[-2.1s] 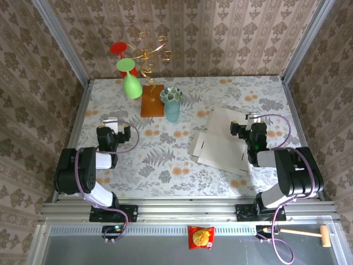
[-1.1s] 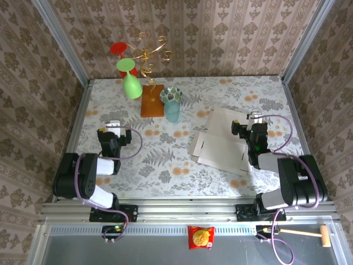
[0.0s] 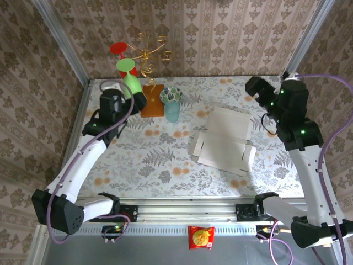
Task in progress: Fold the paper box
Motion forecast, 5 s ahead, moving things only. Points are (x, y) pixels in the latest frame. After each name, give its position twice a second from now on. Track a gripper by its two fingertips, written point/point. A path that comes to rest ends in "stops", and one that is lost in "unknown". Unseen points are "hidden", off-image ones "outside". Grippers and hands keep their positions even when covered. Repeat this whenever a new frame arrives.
white cardboard box blank: (224, 141) (224, 141) (224, 141) (224, 141) (220, 134) (217, 126) (213, 119) (214, 119) (216, 118) (217, 112) (219, 103)
robot's left gripper: (127, 103)/(141, 96) (172, 147)/(178, 144) (189, 137)/(194, 133) (188, 132)/(196, 129) (188, 143)/(195, 139) (184, 143)/(190, 135) (188, 141)/(192, 133) (188, 139)/(191, 133) (190, 133)/(190, 133) (194, 120)/(194, 120) (201, 110)/(201, 110)
robot's right gripper: (253, 80)/(267, 92) (230, 137)/(237, 145) (231, 152)/(235, 162) (243, 146)/(247, 156) (242, 147)/(246, 154) (232, 130)/(234, 136) (232, 130)/(233, 136) (231, 130)/(233, 136) (231, 130)/(233, 136) (236, 116)/(237, 125) (220, 120)/(218, 130)

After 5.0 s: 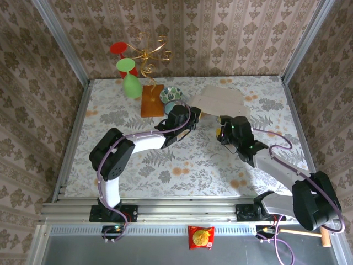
white cardboard box blank: (219, 103) (219, 103) (218, 102) (219, 99) (227, 98) (235, 106) (226, 115) (223, 124) (222, 127) stops
robot's left gripper: (201, 110)/(201, 110) (201, 110)/(201, 110) (201, 110)/(201, 110) (201, 110)/(201, 110) (196, 106)/(199, 99) (188, 88)/(192, 83) (185, 98)/(189, 94) (180, 103)/(185, 98) (191, 107)/(196, 103) (198, 109)/(203, 105) (199, 112)/(204, 107)
robot's right gripper: (220, 119)/(218, 129) (219, 110)/(217, 118) (214, 111)/(213, 116) (213, 110)/(213, 111) (232, 94)/(232, 94) (240, 86)/(240, 86) (223, 93)/(223, 93) (217, 100)/(217, 101) (216, 105)/(216, 105) stops

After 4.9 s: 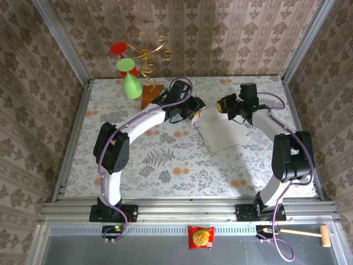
white cardboard box blank: (222, 127) (222, 126) (222, 126) (223, 126) (225, 126) (226, 126) (227, 126) (229, 126) (231, 125) stops
robot's left gripper: (199, 112)/(204, 107) (202, 109)/(205, 106) (189, 110)/(194, 106) (184, 116)/(185, 115) (188, 117)/(189, 117) (194, 120)/(198, 121) (198, 120)/(201, 121) (199, 120)/(202, 122) (203, 120)/(205, 121) (205, 119)/(208, 120) (207, 117)/(210, 118)
robot's right gripper: (216, 105)/(216, 105) (216, 104)/(216, 104) (218, 104)/(218, 105) (220, 105)/(220, 105) (220, 103)/(220, 103) (219, 103)/(219, 103) (218, 103)/(218, 103) (218, 103)/(219, 103) (219, 101)/(219, 102) (220, 101)/(220, 101) (221, 99)/(221, 100)

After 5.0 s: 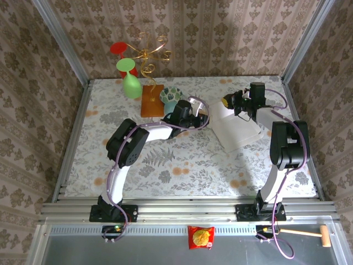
white cardboard box blank: (234, 125) (233, 122) (228, 117) (228, 119) (233, 133) (234, 132) (234, 131) (235, 130) (238, 129) (241, 129) (242, 130)
robot's left gripper: (207, 117)/(210, 118) (207, 115)/(210, 116) (204, 110)/(207, 111) (202, 100)/(207, 102) (195, 100)/(198, 101) (201, 111)/(204, 113) (205, 116)/(206, 120) (210, 119)/(211, 121) (212, 118)/(214, 121) stops
robot's right gripper: (222, 99)/(222, 100) (224, 99)/(224, 99) (223, 102)/(223, 102) (227, 98)/(227, 98) (229, 104)/(229, 105) (231, 104)/(231, 104) (229, 106)/(229, 106) (228, 104)/(228, 104) (227, 101)/(227, 102) stops

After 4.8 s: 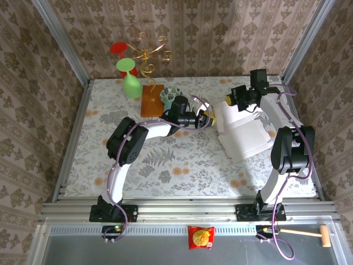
white cardboard box blank: (243, 130) (241, 130) (240, 129) (237, 127) (235, 127) (233, 126) (231, 122) (228, 118) (227, 115) (224, 111) (223, 109)
robot's left gripper: (214, 117)/(216, 120) (214, 118)/(216, 121) (214, 118)/(216, 121) (213, 118)/(216, 122) (212, 119)/(215, 122) (211, 117)/(214, 120) (207, 115)/(211, 118) (203, 112)/(206, 115) (204, 111)/(207, 113) (203, 107)/(207, 110) (199, 103)/(203, 105)
robot's right gripper: (226, 100)/(226, 100) (226, 100)/(226, 100) (226, 100)/(226, 100) (225, 99)/(225, 99) (224, 101)/(224, 101) (225, 100)/(225, 100) (225, 98)/(225, 98) (223, 98)/(223, 98) (221, 97)/(222, 97) (221, 94)/(221, 94) (218, 89)/(218, 90)

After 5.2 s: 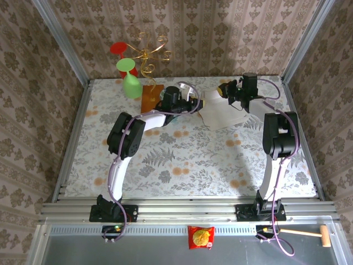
white cardboard box blank: (222, 109) (223, 109) (233, 121) (226, 133) (225, 130) (226, 127) (228, 127) (231, 127) (232, 126) (231, 123) (229, 120)
robot's left gripper: (200, 100)/(204, 102) (200, 99)/(204, 101) (202, 95)/(207, 96) (194, 107)/(199, 107) (191, 109)/(195, 108) (198, 109)/(199, 109) (195, 125)/(197, 126) (203, 118)/(205, 120) (207, 118)/(209, 119) (208, 116)/(212, 118) (207, 115)/(211, 117)
robot's right gripper: (218, 88)/(218, 88) (221, 89)/(221, 89) (230, 106)/(230, 107) (220, 114)/(221, 114) (215, 101)/(216, 102) (218, 101)/(218, 101) (219, 102)/(219, 102) (220, 102)/(220, 102) stops

